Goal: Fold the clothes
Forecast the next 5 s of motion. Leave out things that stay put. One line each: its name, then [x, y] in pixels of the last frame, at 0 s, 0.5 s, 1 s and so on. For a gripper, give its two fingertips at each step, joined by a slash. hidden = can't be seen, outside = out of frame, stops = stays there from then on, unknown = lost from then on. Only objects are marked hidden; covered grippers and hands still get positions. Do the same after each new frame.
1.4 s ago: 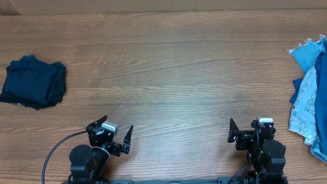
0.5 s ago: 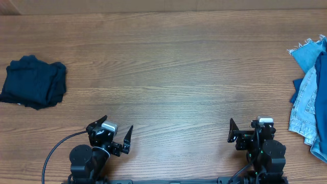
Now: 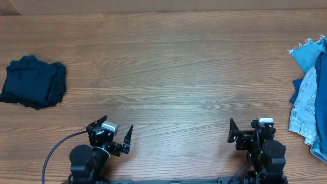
dark blue shirt: [321, 100] [321, 100] [321, 100] [321, 100] [321, 100] [320, 90] [281, 60] [252, 49] [277, 42] [271, 67] [226, 67]
light blue jeans: [312, 97] [312, 97] [312, 97] [312, 97] [312, 97] [312, 97] [310, 100] [306, 100] stops
robot's right gripper: [232, 119]/[257, 120] [213, 121]/[232, 113] [238, 82]/[264, 89] [316, 93]/outside outside outside [323, 15]/[323, 16] [255, 13]/[256, 14] outside outside outside

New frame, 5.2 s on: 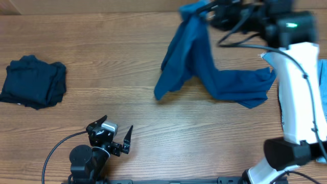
dark blue shirt: [208, 66] [191, 78] [180, 85] [180, 85] [179, 84] [173, 82] [161, 81] [164, 79] [170, 75] [176, 70] [167, 76]
robot's left gripper: [107, 117]/[131, 125] [107, 117]/[131, 125] [101, 104]/[128, 112] [114, 56]/[136, 54] [127, 71]/[139, 69] [110, 58]/[110, 58] [96, 67]/[96, 67] [97, 67]/[97, 67] [97, 66]/[98, 66] [98, 66]/[99, 66] [105, 61]/[106, 61]
robot's right gripper: [196, 16]/[196, 16] [146, 50]/[161, 48] [203, 42]/[223, 46] [203, 48]/[225, 53] [204, 51]/[226, 56] [210, 50]/[235, 57] [227, 72]/[245, 80] [223, 66]/[240, 69] [230, 74]/[230, 74] [259, 17]/[259, 17] [231, 71]/[231, 71]

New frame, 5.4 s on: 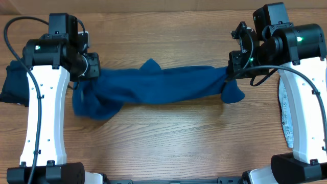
dark blue shirt: [151, 87] [153, 84] [156, 81] [159, 78] [156, 79] [156, 79] [151, 78] [159, 67] [167, 56] [169, 66] [170, 76]
robot's left gripper: [88, 73]/[96, 72] [101, 63]/[116, 61] [130, 73]/[130, 73] [112, 36]/[112, 36] [104, 39]/[105, 39] [103, 38]/[104, 38] [100, 35]/[102, 35] [100, 35]/[102, 35] [97, 23]/[97, 23] [86, 29]/[87, 29] [74, 36]/[88, 36]
robot's right gripper: [229, 72]/[229, 72] [222, 73]/[237, 72] [220, 69]/[242, 69] [213, 66]/[232, 67] [215, 82]/[231, 87] [210, 99]/[226, 103] [208, 112]/[222, 117] [210, 111]/[210, 111] [261, 42]/[262, 42] [262, 46]/[262, 46] [252, 52]/[270, 56]

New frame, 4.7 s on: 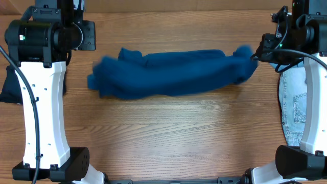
dark blue shirt: [169, 74] [172, 77] [174, 79] [174, 79] [174, 77] [174, 74] [171, 71] [168, 72] stops
robot's left gripper: [79, 35]/[85, 35] [101, 38]/[115, 38] [124, 66]/[135, 65] [110, 74]/[121, 73] [113, 50]/[117, 50] [114, 68]/[116, 68] [105, 33]/[105, 33] [97, 47]/[109, 45] [101, 60]/[108, 59] [109, 72]/[109, 72] [96, 55]/[99, 55]
robot's right gripper: [256, 54]/[266, 56] [244, 54]/[263, 59] [242, 52]/[261, 57] stops

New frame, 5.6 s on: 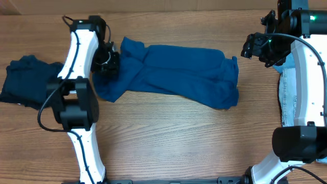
dark blue shirt: [167, 73] [167, 73] [167, 73] [167, 73] [167, 73] [167, 73] [166, 72] [166, 72] [161, 71] stops
robot's left gripper: [112, 76]/[118, 75] [99, 76]/[107, 74] [107, 69]/[115, 67] [105, 80]/[112, 78] [106, 82]/[114, 80] [107, 78]/[112, 77] [108, 77]/[112, 75] [111, 78]/[111, 78] [89, 36]/[90, 36] stops
robot's right gripper: [242, 55]/[260, 60] [242, 55]/[260, 60] [242, 55]/[260, 60] [242, 55]/[260, 60] [242, 55]/[260, 60] [242, 55]/[260, 60] [243, 55]/[260, 60] [243, 55]/[260, 60] [235, 61]/[250, 66] [222, 85]/[234, 93] [218, 87]/[223, 90]

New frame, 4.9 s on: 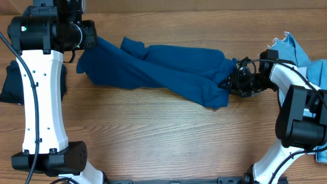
dark blue shirt: [159, 71] [160, 71] [161, 71] [161, 72] [161, 71] [163, 67] [173, 57] [181, 46] [151, 88] [167, 76] [180, 66]
robot's left gripper: [90, 38]/[90, 38] [90, 38]/[90, 38] [90, 38]/[90, 38] [90, 37]/[90, 37] [90, 37]/[90, 37] [89, 33]/[89, 33] [77, 21]/[77, 21] outside outside outside outside
robot's right gripper: [219, 86]/[224, 90] [231, 85]/[237, 89] [233, 90]/[242, 96] [231, 96]/[240, 103] [230, 97]/[232, 98] [248, 71]/[248, 71] [279, 51]/[279, 51] [312, 20]/[312, 20] outside [317, 32]/[317, 32] [280, 13]/[281, 13]

